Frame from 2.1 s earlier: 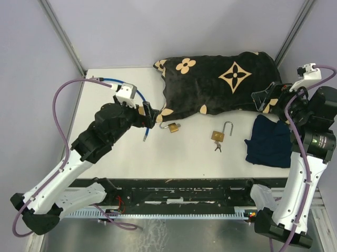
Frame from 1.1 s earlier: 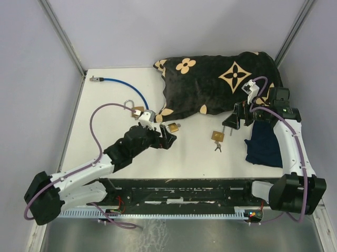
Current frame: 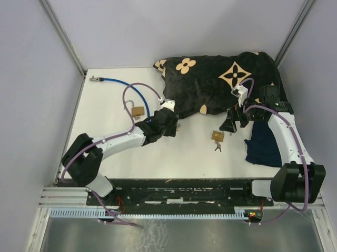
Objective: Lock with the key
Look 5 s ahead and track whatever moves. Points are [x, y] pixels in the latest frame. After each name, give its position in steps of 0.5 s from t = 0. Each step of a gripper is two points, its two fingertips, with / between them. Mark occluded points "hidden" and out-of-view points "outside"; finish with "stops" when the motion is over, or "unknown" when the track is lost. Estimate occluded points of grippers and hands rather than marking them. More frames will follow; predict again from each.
robot's left gripper: [163, 127]/[174, 129] [165, 126]/[177, 126] [166, 128]/[178, 128] [167, 128]/[179, 128] [167, 128]/[180, 128] [168, 130]/[182, 130] [171, 128]/[184, 128] [166, 130]/[179, 128] [168, 127]/[180, 125] [166, 130]/[177, 129] [167, 130]/[178, 129]
robot's right gripper: [220, 128]/[229, 120] [218, 130]/[226, 121] [216, 131]/[225, 122] [214, 133]/[223, 123] [214, 132]/[222, 122] [213, 131]/[222, 121] [213, 130]/[221, 120] stops

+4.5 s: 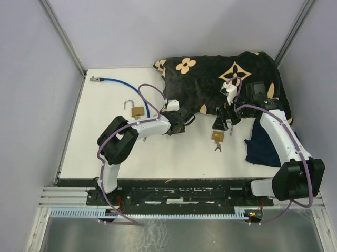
small brass padlock: hidden hidden hidden hidden [181, 131] [186, 130] [187, 130] [189, 129] [192, 131] [197, 138] [198, 138]
robot's left gripper: [166, 130]/[177, 129] [167, 130]/[178, 129] [169, 130]/[176, 129] [167, 132]/[174, 132] [177, 132]/[184, 135] [186, 132]/[191, 136] [185, 130]/[191, 135] [181, 133]/[190, 142] [170, 139]/[178, 151] [170, 140]/[178, 153] [170, 139]/[178, 155]
robot's right gripper: [213, 127]/[223, 118] [213, 127]/[223, 119] [212, 127]/[222, 119] [204, 125]/[212, 122] [192, 125]/[198, 126] [186, 130]/[190, 132] [185, 133]/[186, 133] [186, 134]/[187, 134] [192, 137]/[193, 136] [199, 143]/[199, 142] [200, 143]/[200, 142]

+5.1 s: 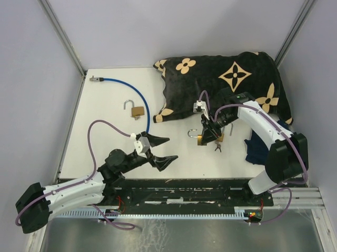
small brass padlock: [198, 138] [198, 139] [198, 140] [196, 147] [195, 151] stops
robot's left gripper: [170, 139]/[178, 155] [167, 138]/[175, 155] [167, 140]/[174, 158] [174, 141]/[179, 157] [184, 144]/[187, 160] [187, 143]/[189, 154] [189, 149]/[189, 152] [190, 153]/[191, 158] [179, 144]/[185, 157] [177, 142]/[182, 157] [173, 140]/[177, 155]
robot's right gripper: [201, 143]/[201, 141] [201, 143]/[201, 141] [201, 143]/[201, 141] [200, 154]/[199, 151] [199, 155]/[198, 153] [199, 156]/[197, 154] [199, 157]/[198, 155] [199, 156]/[198, 154] stops

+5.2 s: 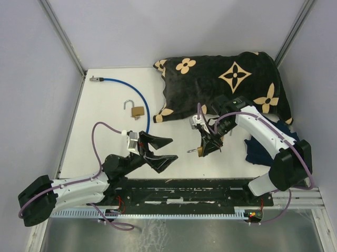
small brass padlock: [197, 151] [200, 149] [199, 149] [199, 149] [199, 149] [198, 150] [197, 151] [197, 151] [196, 151] [195, 149] [191, 146]
robot's left gripper: [173, 140]/[177, 155] [173, 140]/[178, 156] [170, 140]/[176, 157] [166, 139]/[172, 156] [165, 140]/[172, 158] [176, 142]/[183, 158] [188, 143]/[192, 154] [191, 149]/[192, 154] [192, 153]/[192, 153] [190, 152]/[190, 152] [184, 149]/[184, 149]
robot's right gripper: [202, 154]/[201, 152] [203, 152]/[202, 150] [203, 152]/[202, 150] [203, 152]/[202, 150] [202, 152]/[202, 149] [201, 153]/[200, 151] [201, 154]/[200, 151] [200, 154]/[199, 152] [200, 154]/[199, 152] [198, 154]/[196, 148] [200, 148]/[197, 139]

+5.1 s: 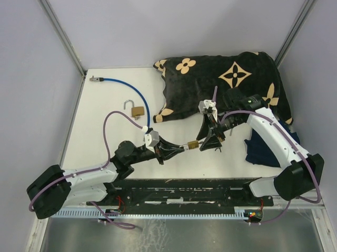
small brass padlock: [190, 145] [190, 145] [190, 141] stops
robot's left gripper: [184, 148]/[184, 148] [184, 148]/[184, 148] [184, 144]/[184, 144] [185, 143]/[185, 143] [184, 141]/[184, 141] [185, 141]/[185, 141] [185, 141]/[185, 141] [185, 141]/[185, 141] [180, 136]/[183, 146] [182, 141]/[183, 146] [183, 142]/[184, 146]
robot's right gripper: [200, 149]/[197, 139] [199, 148]/[195, 139] [197, 147]/[194, 139] [196, 145]/[193, 137] [194, 142]/[192, 137] stops

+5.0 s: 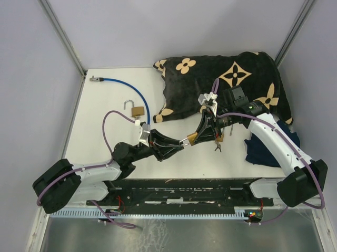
small brass padlock: [191, 140] [191, 140] [191, 140] [191, 139] [192, 138] [191, 138] [189, 138] [188, 138] [188, 140] [191, 146] [192, 148]
robot's left gripper: [183, 142]/[184, 146] [184, 143]/[184, 144] [183, 144]/[184, 144] [185, 143]/[185, 143] [186, 142]/[186, 142] [190, 142]/[190, 142] [190, 139]/[190, 139] [183, 133]/[184, 143] [176, 135]/[181, 146] [183, 136]/[188, 147] [186, 141]/[190, 151]
robot's right gripper: [193, 141]/[192, 139] [193, 141]/[192, 139] [193, 141]/[192, 139] [193, 140]/[193, 138] [193, 140]/[192, 138] [192, 140]/[191, 138] [190, 138]/[190, 136] [190, 139]/[189, 137] [190, 140]/[189, 139] [193, 146]/[192, 144] [195, 149]/[194, 147]

